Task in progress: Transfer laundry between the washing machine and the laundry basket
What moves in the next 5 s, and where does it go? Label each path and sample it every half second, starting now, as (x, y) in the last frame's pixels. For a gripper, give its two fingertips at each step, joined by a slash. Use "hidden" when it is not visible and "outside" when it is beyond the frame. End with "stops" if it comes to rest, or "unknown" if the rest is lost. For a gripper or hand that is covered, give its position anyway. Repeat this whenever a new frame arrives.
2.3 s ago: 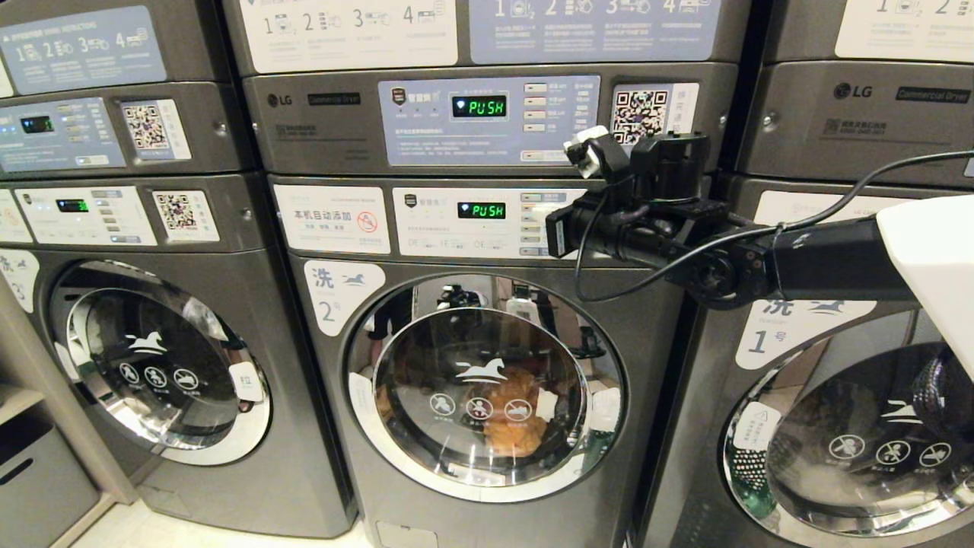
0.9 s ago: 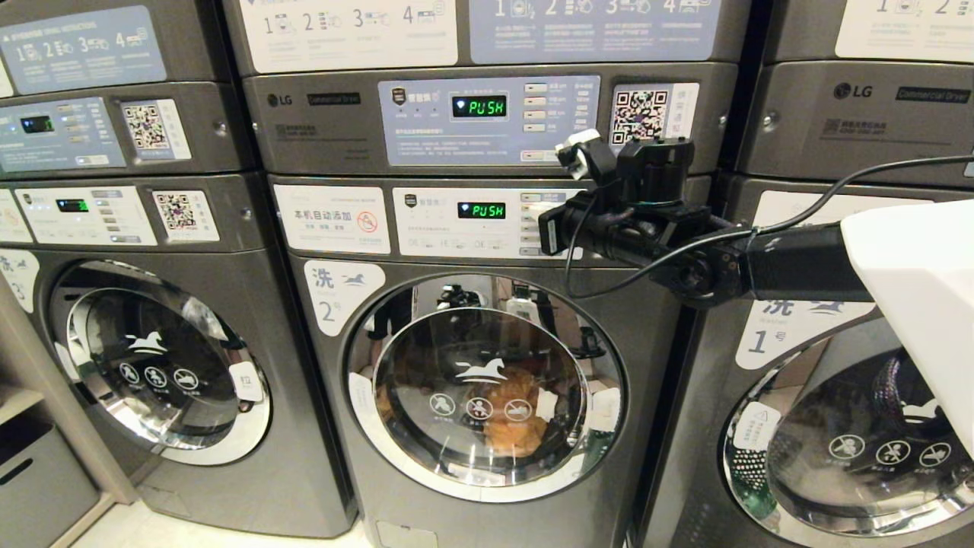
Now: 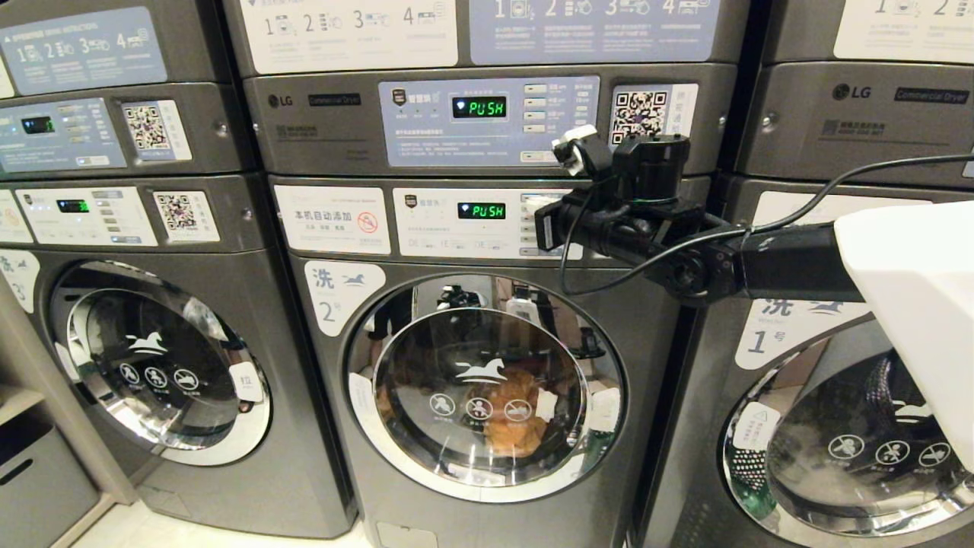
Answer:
robot's right gripper: (540, 201)/(543, 201) (543, 210)/(545, 210) (542, 208)/(544, 208) (541, 210)/(543, 210) (539, 205)/(541, 204) (542, 215)/(544, 214) (543, 236)/(545, 235) (537, 245)/(539, 244) (534, 250)/(536, 249) stops

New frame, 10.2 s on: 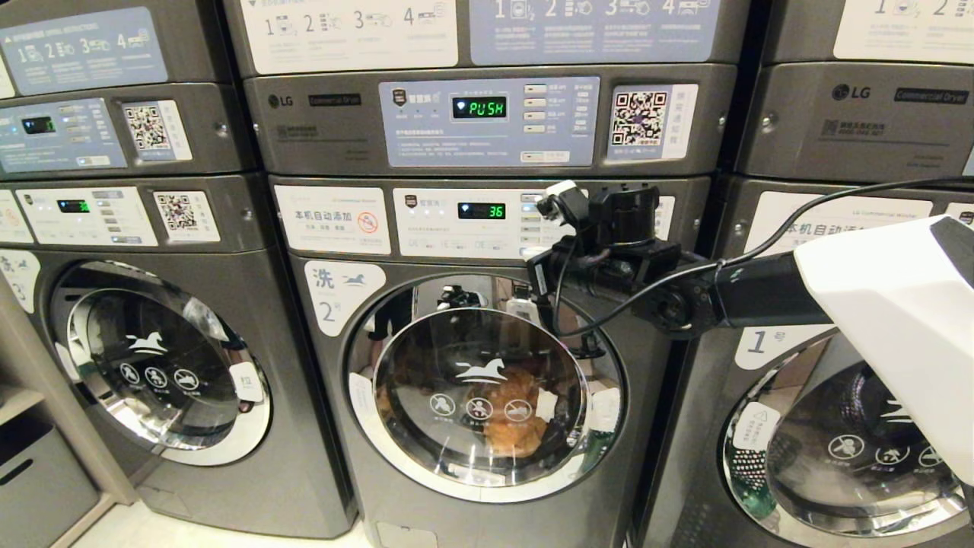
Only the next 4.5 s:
robot's right gripper: (536, 250)/(538, 249) (538, 248)/(540, 247) (544, 249)/(546, 248) (545, 250)/(547, 249) (541, 249)/(543, 248) (541, 291)/(543, 290) (681, 323)/(684, 322) (867, 524)/(870, 523) outside outside

